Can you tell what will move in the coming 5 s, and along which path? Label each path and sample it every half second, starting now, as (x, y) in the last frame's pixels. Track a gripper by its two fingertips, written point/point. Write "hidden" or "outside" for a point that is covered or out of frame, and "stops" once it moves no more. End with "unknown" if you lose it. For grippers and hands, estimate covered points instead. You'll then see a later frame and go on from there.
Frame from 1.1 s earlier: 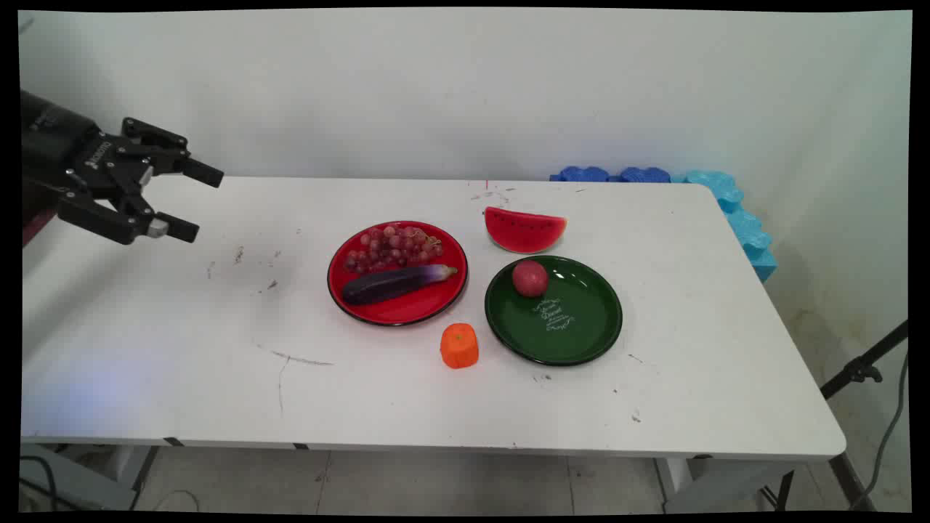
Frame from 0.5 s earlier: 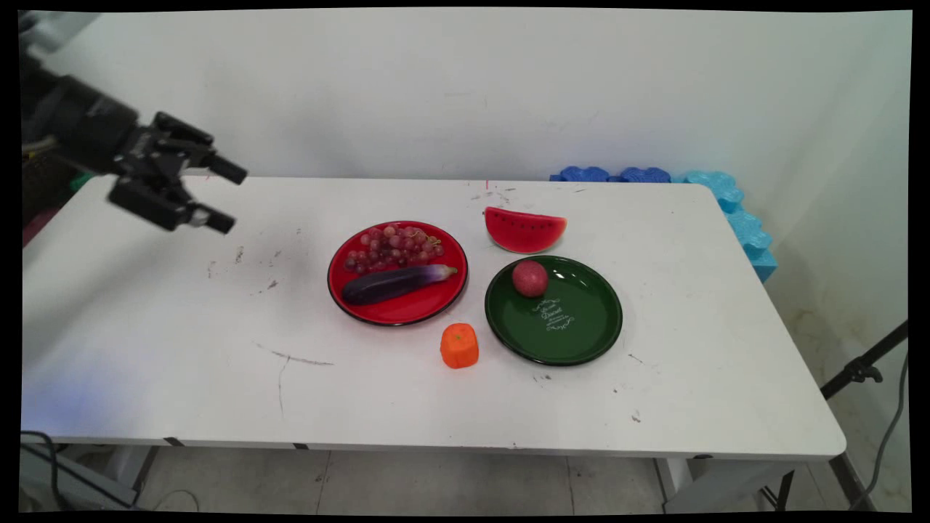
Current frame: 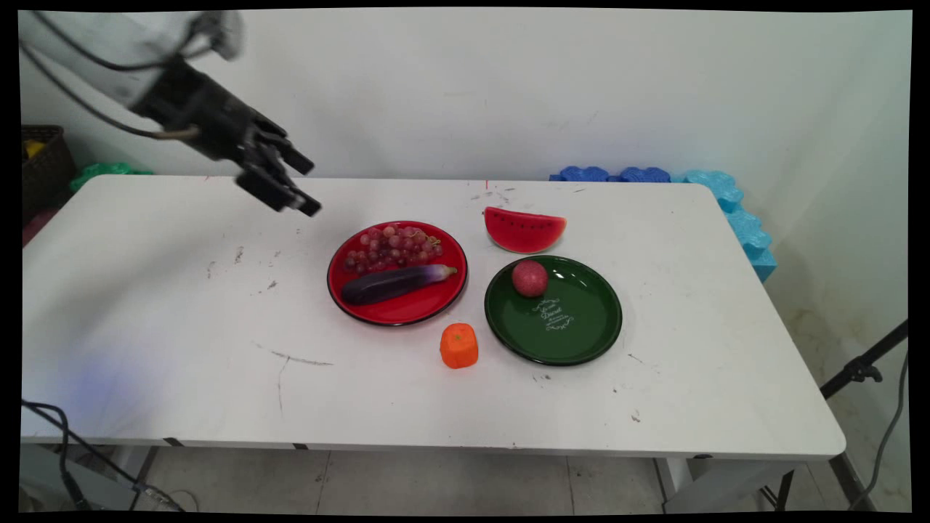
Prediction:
purple eggplant: (394, 283) (394, 283) (394, 283) (394, 283) (397, 288) (402, 266) (411, 260) (424, 312) (443, 352) (446, 374) (446, 388)
black robot gripper: (317, 209)/(311, 169) (353, 250)/(351, 213) (382, 282)/(380, 246) (400, 302)/(392, 265) (401, 301)/(395, 276) (402, 280)/(398, 256) (410, 278)/(405, 250) (415, 328)/(417, 299) (430, 370)/(433, 340) (434, 394)/(437, 364) (438, 409)/(441, 367)

